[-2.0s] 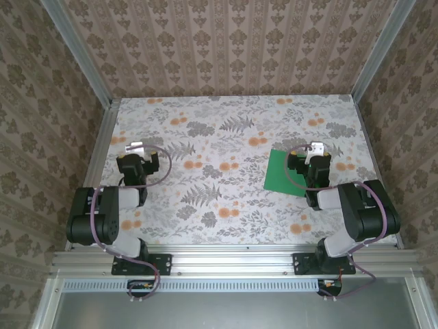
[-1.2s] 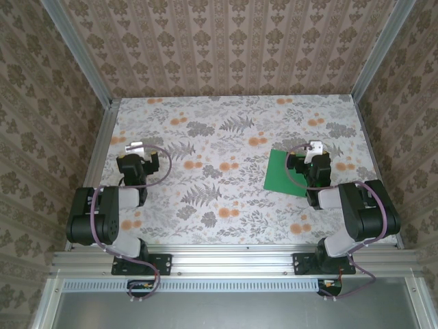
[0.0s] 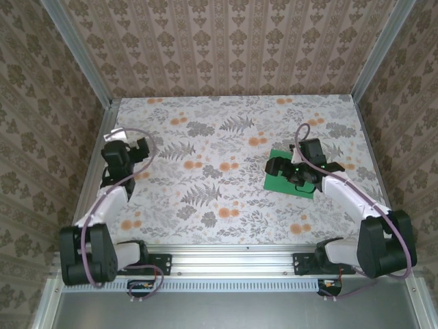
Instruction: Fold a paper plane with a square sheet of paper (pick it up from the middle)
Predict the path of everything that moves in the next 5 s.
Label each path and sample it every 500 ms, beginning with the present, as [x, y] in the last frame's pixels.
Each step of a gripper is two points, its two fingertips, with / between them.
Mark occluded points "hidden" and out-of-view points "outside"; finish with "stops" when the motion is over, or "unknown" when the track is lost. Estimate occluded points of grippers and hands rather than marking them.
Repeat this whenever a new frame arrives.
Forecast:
green paper sheet: [291, 173] [291, 173] [285, 175] [271, 180] [264, 182] [263, 183] [263, 183] [263, 182] [262, 182] [258, 179] [256, 179]
robot's left gripper: [114, 147]/[139, 140] [121, 158]/[142, 147] [142, 163]/[162, 155] [169, 171]/[189, 168] [179, 173]/[200, 173] [179, 172]/[200, 171] [210, 174]/[231, 176] [209, 172]/[230, 174] [208, 173]/[230, 175] [203, 170]/[225, 171] [199, 167]/[221, 166]
robot's right gripper: [267, 169]/[284, 176] [260, 167]/[280, 171] [253, 170]/[271, 171] [245, 180]/[261, 178] [260, 194]/[277, 194] [255, 180]/[277, 178] [252, 183]/[275, 180] [250, 185]/[272, 182] [251, 185]/[269, 183] [252, 181]/[262, 180] [232, 171]/[241, 173]

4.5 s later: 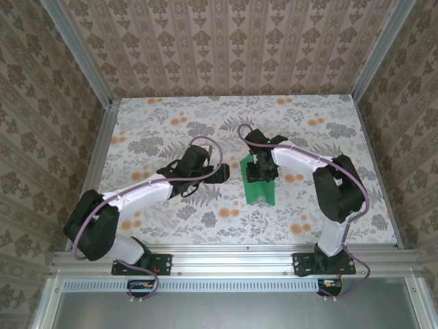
robot's left gripper: [203, 170]/[225, 170] [199, 167]/[221, 166] [201, 169]/[223, 167] [203, 171]/[225, 170] [198, 162]/[220, 162] [207, 169]/[228, 170] [216, 169]/[235, 170] [219, 168]/[237, 168] [221, 167]/[238, 168] stops
robot's right gripper: [252, 180]/[262, 180] [232, 171]/[241, 173] [250, 180]/[258, 185] [252, 183]/[263, 187] [254, 186]/[266, 189] [257, 182]/[270, 184] [256, 182]/[267, 185] stops

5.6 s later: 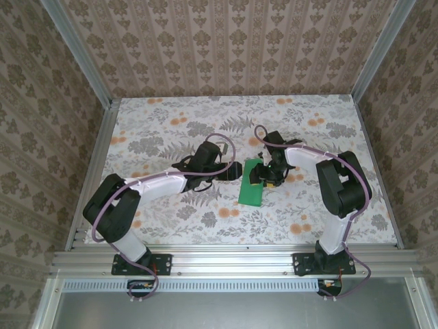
robot's left gripper: [223, 169]/[239, 169] [223, 170]/[239, 170] [223, 170]/[239, 170] [233, 170]/[234, 170] [242, 173]/[242, 173] [245, 178]/[245, 177] stops
robot's right gripper: [253, 184]/[265, 185] [253, 184]/[265, 185] [253, 184]/[265, 186] [253, 184]/[265, 186] [253, 184]/[265, 186] [253, 184]/[265, 186] [252, 183]/[265, 185] [260, 179]/[269, 181] [263, 174]/[272, 179] [258, 177]/[267, 182] [255, 179]/[264, 184]

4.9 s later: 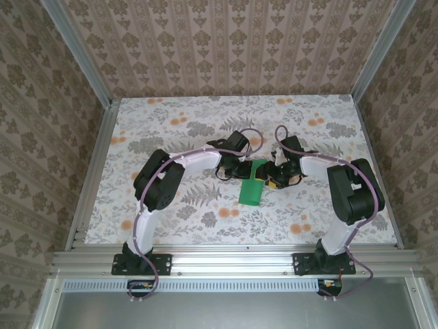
robot's left gripper: [247, 177]/[247, 177] [244, 175]/[249, 175] [227, 165]/[232, 165] [229, 165]/[233, 164] [230, 166]/[234, 165] [230, 167]/[235, 167] [234, 169]/[237, 169] [244, 174]/[245, 174] [246, 178]/[246, 178] stops

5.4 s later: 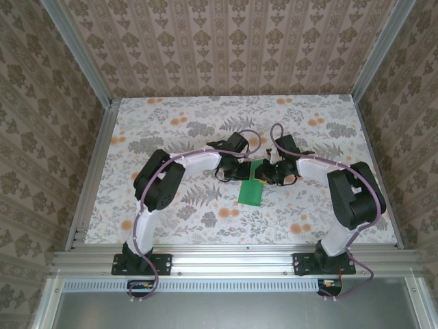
robot's right gripper: [254, 178]/[256, 179] [256, 183]/[259, 185] [254, 187]/[258, 189] [255, 190]/[259, 192] [255, 195]/[259, 197] [254, 200]/[258, 202] [252, 200]/[256, 202] [252, 202]/[256, 204] [252, 203]/[256, 205] [256, 184]/[260, 187] [259, 174]/[262, 176]

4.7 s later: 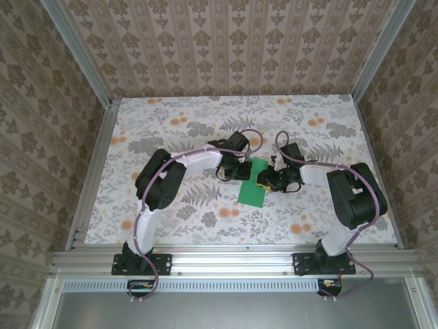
robot's left gripper: [247, 179]/[247, 179] [247, 179]/[247, 179] [247, 179]/[247, 179] [247, 179]/[247, 179] [247, 179]/[247, 179] [247, 179]/[247, 179] [244, 177]/[248, 177] [232, 176]/[239, 175] stops
robot's right gripper: [257, 183]/[260, 185] [260, 175]/[263, 178] [259, 167]/[263, 170] [261, 165]/[265, 167] [264, 164]/[268, 167] [263, 162]/[267, 165] [266, 158]/[272, 162] [265, 183]/[272, 187] [259, 181]/[266, 184] [263, 180]/[271, 182] [260, 179]/[267, 182]

